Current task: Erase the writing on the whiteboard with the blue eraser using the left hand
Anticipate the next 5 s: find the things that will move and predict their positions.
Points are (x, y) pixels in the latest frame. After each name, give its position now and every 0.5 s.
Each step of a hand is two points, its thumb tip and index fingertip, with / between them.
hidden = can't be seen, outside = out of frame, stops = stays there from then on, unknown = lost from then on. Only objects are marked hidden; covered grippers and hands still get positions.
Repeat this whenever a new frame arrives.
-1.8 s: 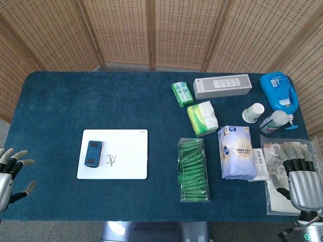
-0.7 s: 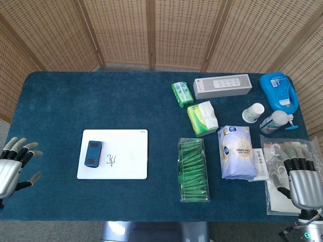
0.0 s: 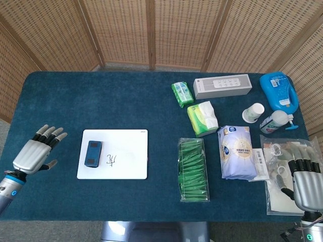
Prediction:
blue eraser: (93, 154) (93, 154) (93, 154) (94, 153) (97, 153) (99, 151) (99, 150) (99, 149) (99, 149) (99, 149) (100, 146)
left hand: (56, 161)/(67, 134) (71, 158)/(83, 132) (79, 159)/(93, 136) (86, 159)/(102, 136) (97, 162)/(114, 141) (97, 159)/(110, 142) (96, 157)/(107, 142) (94, 158)/(105, 141) (95, 157)/(105, 140) (97, 156)/(106, 141) (99, 153)/(106, 139)
right hand: (278, 175)/(281, 149) (283, 175)/(288, 149) (285, 176)/(290, 150) (287, 176)/(292, 151) (291, 178)/(297, 152) stops

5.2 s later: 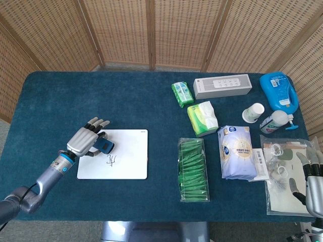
blue eraser: (101, 144) (102, 145) (106, 153) (111, 159) (113, 163) (107, 155) (112, 161) (113, 163) (108, 156) (107, 153) (112, 160)
left hand: (100, 151)/(106, 137) (101, 153)/(107, 139) (103, 159)/(111, 146) (109, 166)/(118, 153) (110, 170)/(121, 157) (104, 162)/(114, 149) (109, 167)/(119, 155) (110, 170)/(121, 158) (105, 163)/(116, 151) (104, 160)/(114, 148) (109, 167)/(120, 155)
right hand: (291, 178)/(297, 152) (290, 179)/(296, 154) (292, 180)/(298, 154) (294, 181)/(301, 155) stops

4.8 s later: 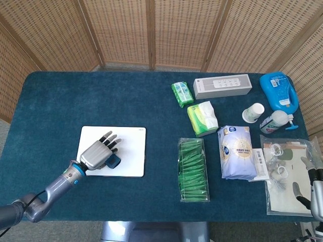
blue eraser: (108, 157) (118, 165) (112, 156) (109, 151) (116, 159) (119, 160) (111, 152) (113, 157) (111, 155) (111, 156) (117, 161)
left hand: (105, 164)/(117, 152) (115, 172)/(126, 159) (110, 162)/(120, 150) (107, 158)/(116, 145) (113, 165)/(123, 152) (115, 167)/(126, 154) (108, 159)/(117, 146) (110, 164)/(120, 151) (108, 161)/(118, 148) (109, 162)/(119, 149) (114, 167)/(125, 154)

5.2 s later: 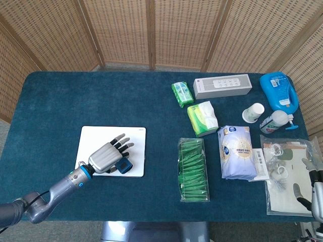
blue eraser: (120, 162) (109, 154) (107, 163) (113, 169) (105, 160) (99, 153) (112, 152) (116, 154) (123, 162) (114, 149) (116, 155)
left hand: (117, 168)/(128, 156) (106, 161)/(116, 148) (104, 169)/(114, 156) (109, 175)/(121, 162) (102, 166)/(111, 152) (96, 160)/(104, 146) (109, 158)/(118, 145) (113, 161)/(122, 147) (120, 168)/(130, 155) (112, 155)/(120, 141) (113, 161)/(122, 149)
right hand: (295, 184)/(302, 159) (293, 183)/(299, 158) (292, 183)/(298, 157) (291, 182)/(297, 157) (289, 182)/(295, 157) (288, 182)/(294, 157) (295, 185)/(302, 160) stops

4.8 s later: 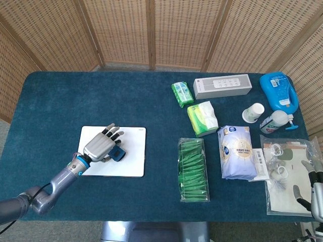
blue eraser: (114, 151) (118, 160) (120, 161) (120, 157) (109, 155) (109, 162) (112, 163) (104, 155) (69, 153) (62, 152) (92, 148)
left hand: (111, 157)/(120, 144) (115, 166)/(125, 154) (117, 167)/(128, 155) (117, 163)/(128, 151) (106, 161)/(115, 148) (106, 169)/(116, 156) (109, 170)/(119, 156) (101, 162)/(110, 147) (68, 161)/(75, 145) (62, 161)/(67, 145) (91, 156)/(97, 141)
right hand: (295, 186)/(302, 161) (295, 186)/(303, 161) (297, 187)/(304, 162) (298, 187)/(306, 163) (295, 187)/(302, 162) (294, 186)/(301, 162) (296, 186)/(304, 162) (295, 186)/(303, 161) (281, 182)/(286, 158) (277, 181)/(281, 157) (288, 185)/(294, 161)

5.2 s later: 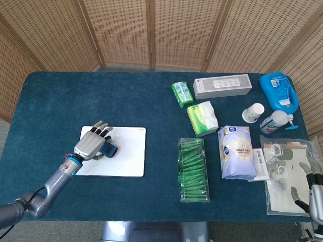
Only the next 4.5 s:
blue eraser: (105, 148) (111, 150) (113, 154) (115, 158) (120, 164) (108, 161) (72, 156) (62, 159) (74, 165) (74, 165)
left hand: (103, 155)/(110, 140) (108, 157)/(117, 143) (110, 160)/(120, 147) (112, 164)/(123, 151) (117, 170)/(127, 158) (105, 168)/(115, 154) (71, 165)/(77, 149) (58, 166)/(64, 147) (54, 169)/(58, 137) (33, 177)/(30, 145)
right hand: (293, 188)/(299, 163) (294, 188)/(301, 163) (296, 189)/(303, 164) (298, 189)/(306, 165) (298, 189)/(306, 165) (292, 187)/(299, 162) (280, 182)/(284, 158) (278, 180)/(282, 156) (280, 179)/(283, 153) (278, 179)/(278, 145)

